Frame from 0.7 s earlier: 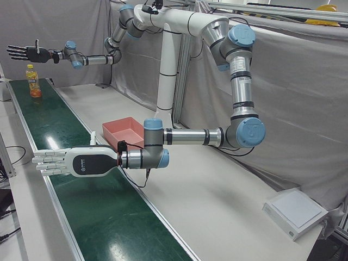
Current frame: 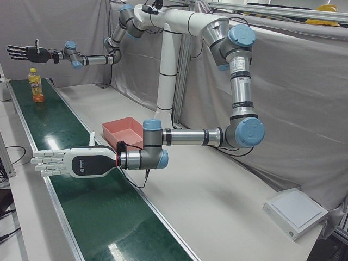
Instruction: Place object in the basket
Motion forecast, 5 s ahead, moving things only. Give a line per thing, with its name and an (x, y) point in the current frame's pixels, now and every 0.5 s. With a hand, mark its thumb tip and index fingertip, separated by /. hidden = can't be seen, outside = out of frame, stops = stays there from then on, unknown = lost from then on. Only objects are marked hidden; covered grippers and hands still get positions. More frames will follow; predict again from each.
orange drink bottle with yellow cap: (36, 86) (38, 90) (40, 93) (43, 96) (45, 100) (48, 105) (51, 109) (54, 114) (57, 119) (61, 124) (64, 130)
right robot hand: (92, 133)/(33, 154) (92, 133)/(33, 154) (92, 133)/(33, 154) (92, 133)/(33, 153) (91, 131)/(32, 151) (91, 129)/(31, 149) (90, 129)/(31, 148) (89, 129)/(31, 147) (88, 129)/(31, 147) (87, 128)/(32, 143) (86, 126)/(31, 138)

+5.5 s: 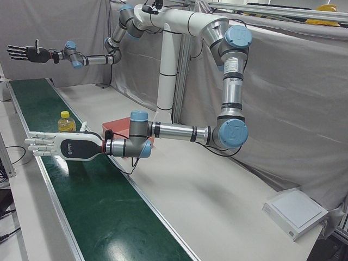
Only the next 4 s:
orange drink bottle with yellow cap: (69, 136) (71, 142) (73, 143) (78, 134) (84, 117) (98, 110) (109, 108) (117, 106) (124, 104)
right robot hand: (85, 122)/(28, 134) (85, 123)/(32, 130) (82, 125)/(53, 124) (84, 117)/(66, 113) (90, 101)/(74, 97) (103, 97)/(90, 94) (114, 96)/(102, 93) (122, 95)/(111, 92) (136, 91)/(116, 89)

